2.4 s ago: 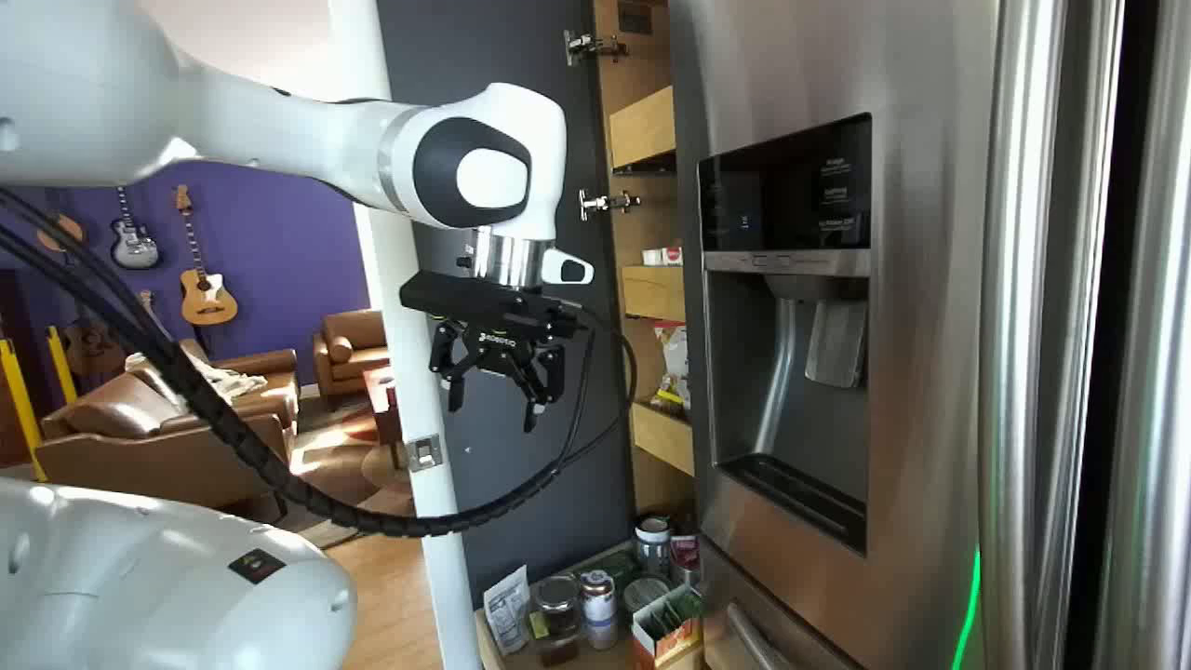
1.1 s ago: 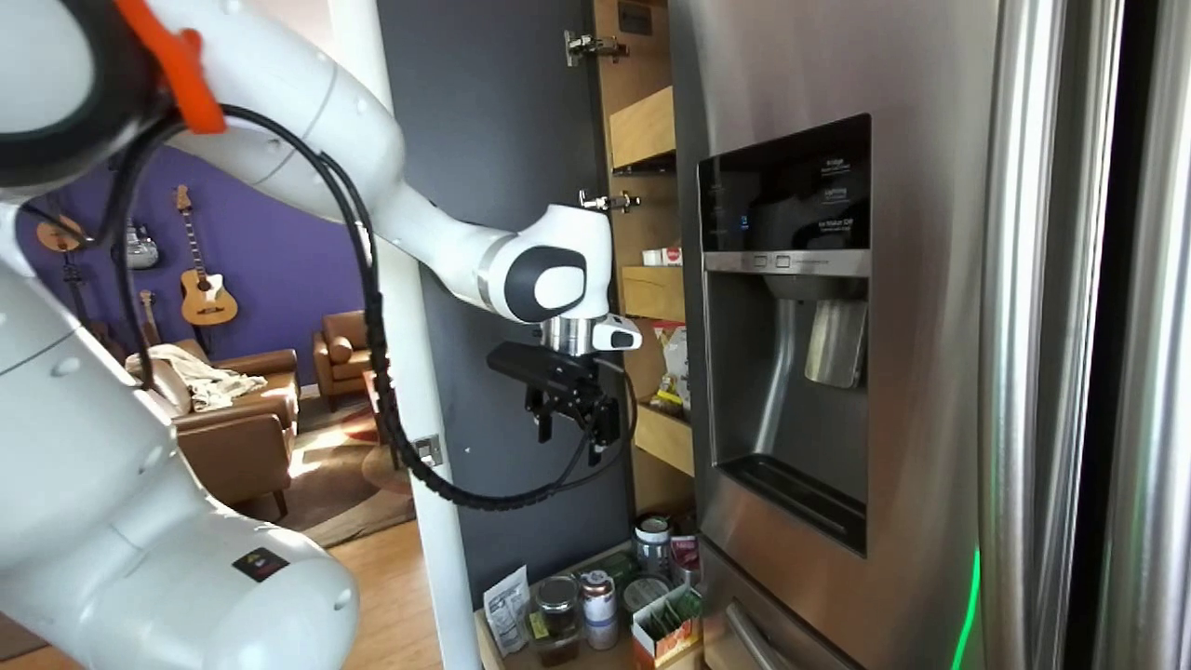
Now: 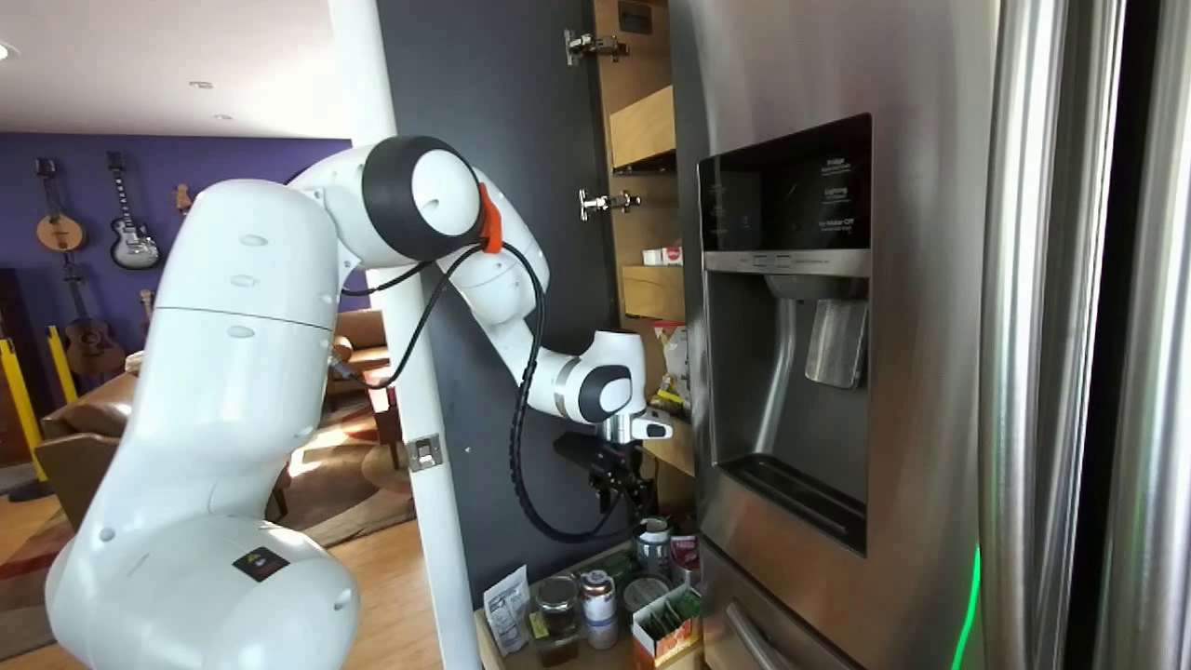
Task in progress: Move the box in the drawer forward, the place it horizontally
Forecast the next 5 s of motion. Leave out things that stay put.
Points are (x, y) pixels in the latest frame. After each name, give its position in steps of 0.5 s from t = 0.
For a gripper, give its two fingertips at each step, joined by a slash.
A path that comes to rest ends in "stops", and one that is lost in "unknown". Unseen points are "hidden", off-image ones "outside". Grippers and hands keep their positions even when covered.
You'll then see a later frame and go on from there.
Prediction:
orange box of green packets: (668, 629) (668, 629) (668, 629) (668, 629) (668, 629) (668, 629) (668, 629) (666, 629) (657, 630) (631, 638) (611, 644)
gripper: (641, 534)/(607, 514) (643, 533)/(609, 513) (628, 570)/(599, 548) (656, 597)/(628, 574) (672, 597)/(647, 577) (666, 601)/(654, 591) (663, 605)/(658, 601) (661, 604)/(660, 604) (655, 605)/(654, 605) (619, 616)/(618, 616) (592, 628)/(591, 628)

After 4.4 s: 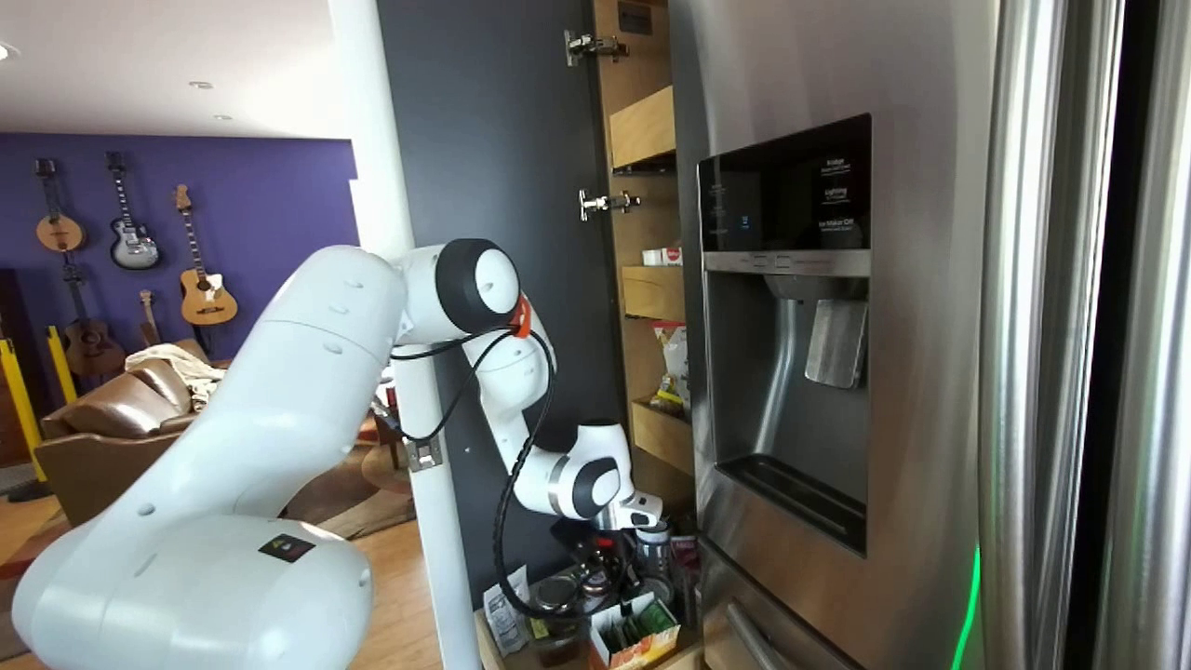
orange box of green packets: (635, 636) (615, 642) (595, 648) (576, 652) (562, 648) (553, 646) stops
gripper: (628, 613)/(628, 613) (592, 628)/(592, 628) (592, 627)/(591, 627) (583, 632)/(583, 631) (580, 626)/(580, 626) (572, 628)/(573, 628) (574, 630)/(574, 630) (567, 633)/(567, 633) (558, 639)/(559, 640) (564, 647)/(565, 648) (563, 634)/(578, 647)

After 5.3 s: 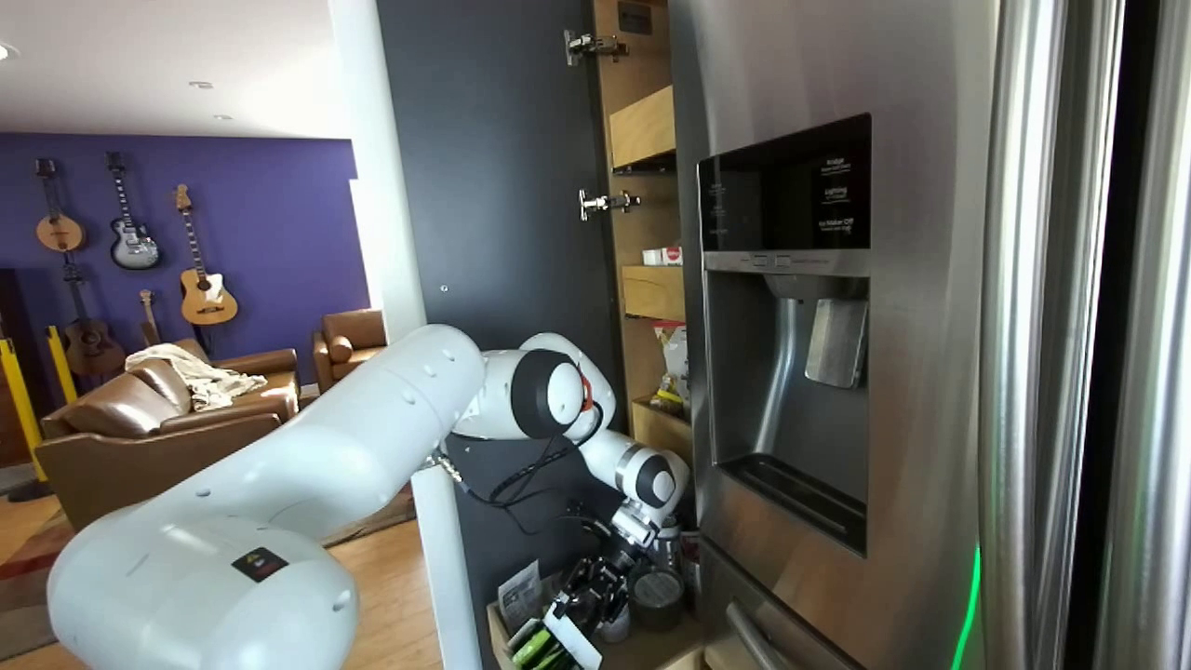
gripper: (559, 622)/(584, 640) (574, 607)/(607, 619) (574, 618)/(601, 618) (576, 610)/(597, 595) (581, 621)/(592, 605) (579, 614)/(591, 596) (557, 612)/(580, 588) (558, 612)/(582, 587) (543, 618)/(569, 593) (542, 630)/(566, 609) (552, 628)/(560, 622)

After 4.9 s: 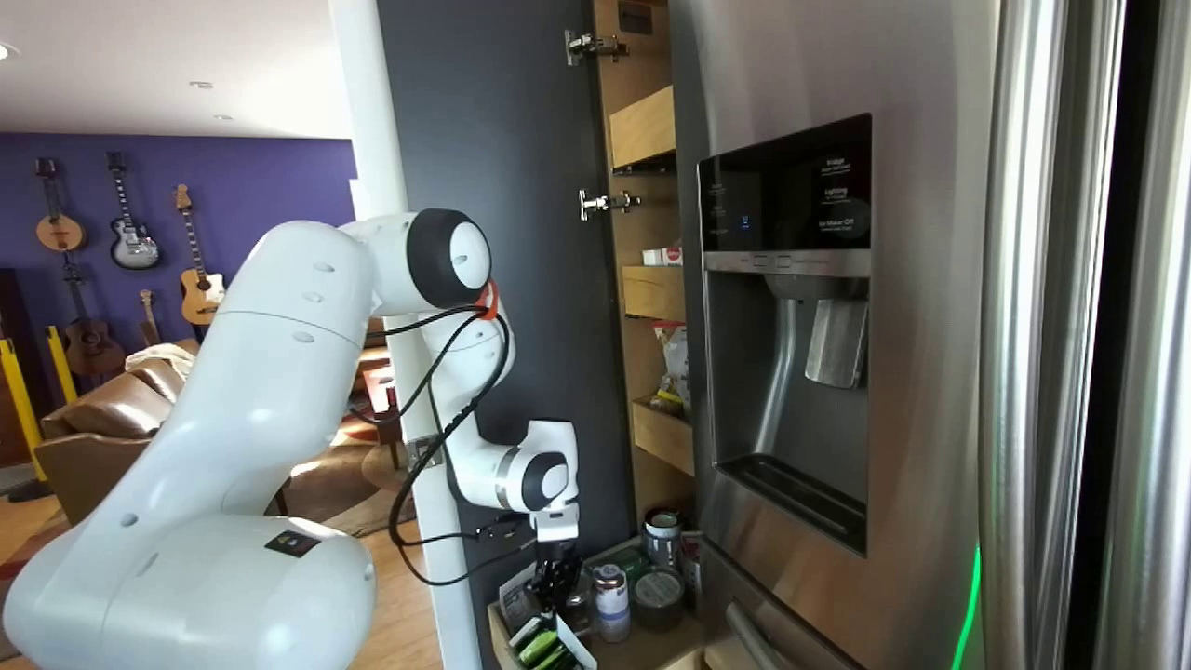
orange box of green packets: (549, 651) (543, 655) (538, 659) (540, 640) (532, 642) (524, 646) (528, 650) (543, 656) (541, 658) stops
white pouch: (523, 603) (519, 605) (515, 607) (514, 608) (513, 609) (511, 609) (506, 611) stops
gripper: (552, 629)/(562, 620) (551, 629)/(552, 629) (534, 637)/(535, 637) (538, 610)/(538, 610) (543, 602)/(543, 603) (529, 623)/(529, 623) (525, 617)/(528, 621) (538, 624)/(538, 624) (544, 615)/(560, 624) (548, 634)/(588, 636) (514, 663)/(554, 666)

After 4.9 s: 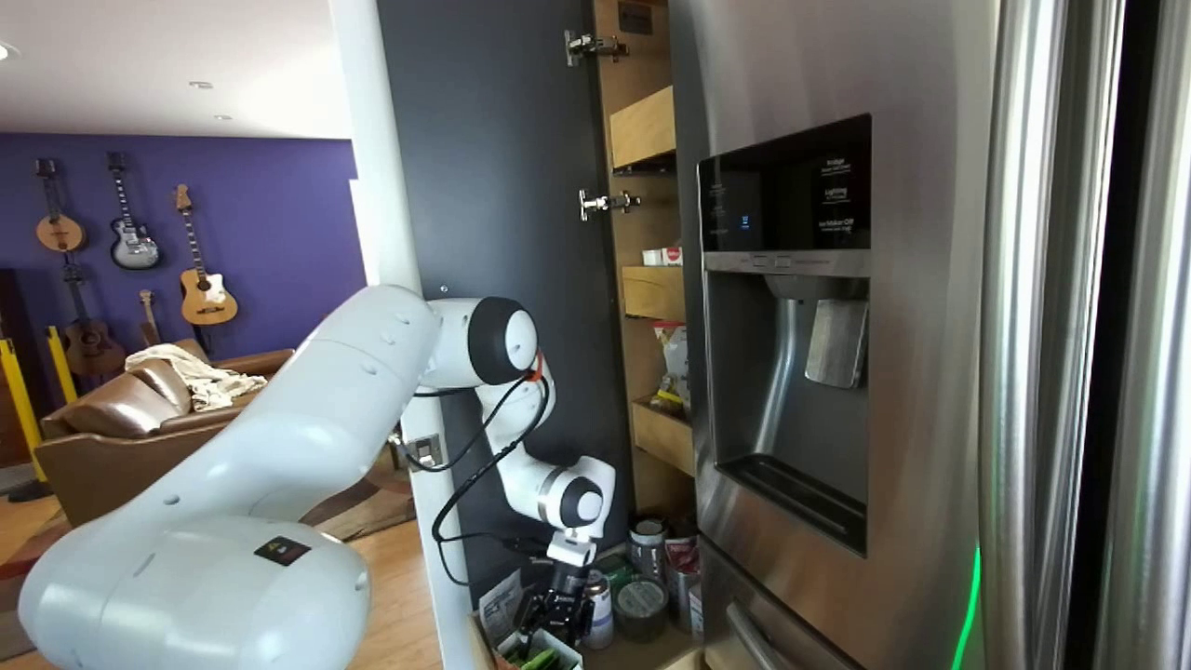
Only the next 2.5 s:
wooden pull-out drawer: (599, 629) (589, 633) (577, 639) (564, 644) stops
white pouch: (504, 612) (489, 619) (467, 629) (444, 640) stops
glass jar with metal lid: (553, 622) hidden hidden (497, 648) stops
white drink can: (594, 612) (581, 619) (562, 628) (541, 637) stops
round green tin: (642, 609) (629, 616) (611, 625) (592, 635) stops
jar with white rim: (648, 551) (636, 556) (620, 564) (603, 572) stops
red and white packet: (690, 564) (682, 568) (668, 575) (653, 583) stops
small white tin: (707, 609) (696, 616) (680, 626) (662, 637) stops
gripper: (526, 659)/(566, 660) (497, 668)/outside (494, 664)/outside (477, 651)/(522, 645) (452, 631)/(501, 615) (468, 597)/(508, 581)

